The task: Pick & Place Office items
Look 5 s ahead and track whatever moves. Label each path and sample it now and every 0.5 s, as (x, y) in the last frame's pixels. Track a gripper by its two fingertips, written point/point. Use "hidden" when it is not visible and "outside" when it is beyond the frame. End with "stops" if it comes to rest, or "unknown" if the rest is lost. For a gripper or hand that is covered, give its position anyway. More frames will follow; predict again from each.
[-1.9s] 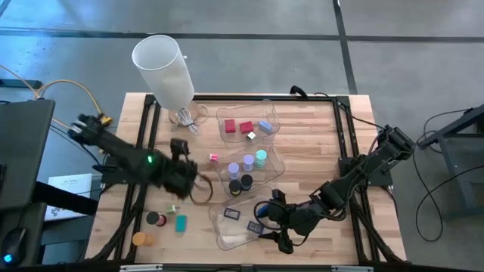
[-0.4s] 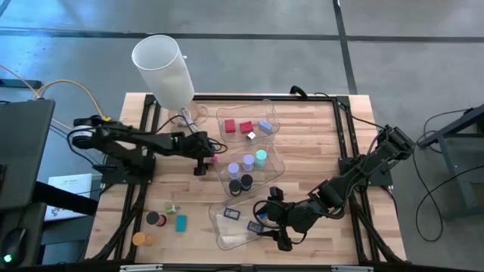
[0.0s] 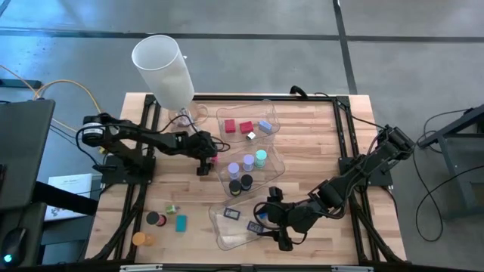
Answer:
small pink and white stamp: (214, 158) (214, 159) (210, 159) (204, 154) (222, 130) (232, 123) (241, 138) stops
robot's left gripper: (216, 154)/(215, 167) (215, 155)/(215, 168) (214, 159)/(214, 164) (207, 150)/(208, 156) (224, 126)/(225, 133) (234, 120)/(235, 126) (238, 120)/(239, 130) (218, 141)/(219, 153) (185, 190)/(187, 204) (158, 204)/(167, 214) (151, 211)/(158, 223)
robot's right gripper: (257, 234)/(255, 215) (258, 234)/(255, 215) (258, 234)/(255, 215) (259, 237)/(256, 218) (260, 238)/(256, 219) (265, 247)/(260, 227) stops

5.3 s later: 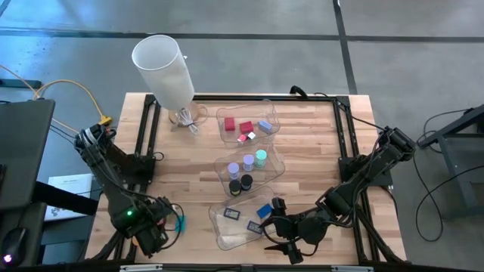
robot's left gripper: (151, 215)/(158, 227) (148, 214)/(155, 226) (149, 211)/(153, 220) (152, 209)/(157, 218) (151, 204)/(158, 216) (153, 210)/(159, 221) (152, 209)/(158, 220) (150, 205)/(157, 216) (147, 200)/(155, 212) (147, 201)/(155, 214) (142, 204)/(150, 217)

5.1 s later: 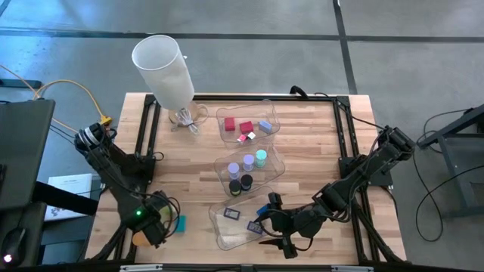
red bottle with black cap: hidden hidden hidden hidden hidden hidden (185, 207) (212, 203) (235, 199) (241, 195) (241, 195)
robot's left gripper: (141, 204)/(149, 218) (139, 203)/(146, 217) (137, 205)/(144, 218) (136, 206)/(144, 219) (138, 206)/(143, 215) (146, 208)/(150, 218) (192, 194)/(192, 206) (225, 192)/(225, 204) (233, 192)/(233, 204) (240, 188)/(239, 200) (240, 188)/(239, 200)
robot's right gripper: (259, 243)/(254, 223) (258, 243)/(254, 223) (257, 243)/(253, 224) (257, 243)/(253, 224) (257, 244)/(253, 224) (258, 244)/(253, 224) (255, 239)/(250, 219) (248, 214)/(248, 195) (248, 209)/(249, 192) (245, 202)/(246, 186) (245, 198)/(245, 187)

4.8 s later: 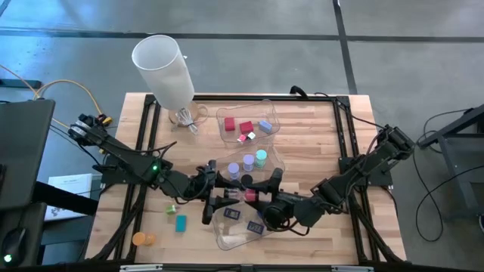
red bottle with black cap: (241, 195) (241, 196) (251, 186) (260, 177) (266, 170) (266, 169) hidden hidden (267, 168) stops
robot's left gripper: (240, 188)/(239, 200) (240, 187)/(239, 205) (239, 184)/(237, 205) (223, 162)/(224, 182) (216, 163)/(218, 181) (213, 166)/(215, 184) (214, 169)/(214, 188) (214, 170)/(215, 188) (214, 170)/(215, 188) (214, 170)/(215, 188) (210, 187)/(208, 205)
robot's right gripper: (245, 201)/(246, 187) (245, 200)/(245, 188) (251, 200)/(251, 188) (267, 182)/(270, 172) (272, 177)/(276, 168) (272, 171)/(277, 163) (271, 171)/(276, 163) (270, 172)/(276, 161) (270, 177)/(276, 167) (272, 175)/(278, 165) (274, 175)/(280, 163)

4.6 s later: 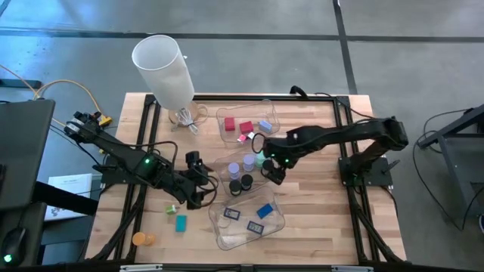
small green and white stamp: (172, 209) (172, 209) hidden hidden hidden hidden hidden hidden hidden hidden (214, 168)
robot's left gripper: (214, 172)/(215, 190) (207, 194)/(204, 212) (189, 211)/(190, 228) (181, 206)/(183, 223) (171, 198)/(172, 215) (170, 201)/(170, 218) (170, 199)/(171, 215) (170, 205)/(170, 216) (172, 208)/(173, 214) (186, 205)/(186, 211) (217, 167)/(216, 174)
robot's right gripper: (273, 176)/(279, 165) (275, 177)/(281, 165) (278, 191)/(283, 176) (281, 205)/(284, 188) (275, 207)/(279, 191) stops

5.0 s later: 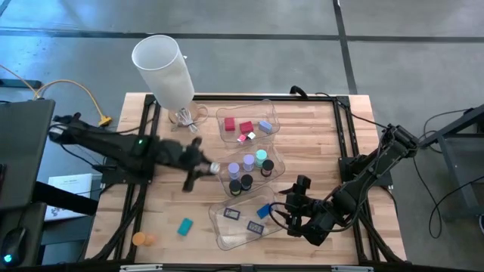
small green and white stamp: (214, 168) (226, 145) (235, 126) (235, 125) (234, 124) (234, 126) (234, 131) (234, 136) stops
robot's left gripper: (217, 167)/(216, 174) (234, 126)/(236, 131) (235, 127)/(237, 132) (233, 123)/(236, 128) (233, 124)/(236, 129) (232, 124)/(236, 131) (233, 125)/(236, 134) (208, 156)/(209, 167) (186, 203)/(189, 214) (178, 223)/(186, 231) (176, 224)/(185, 231)

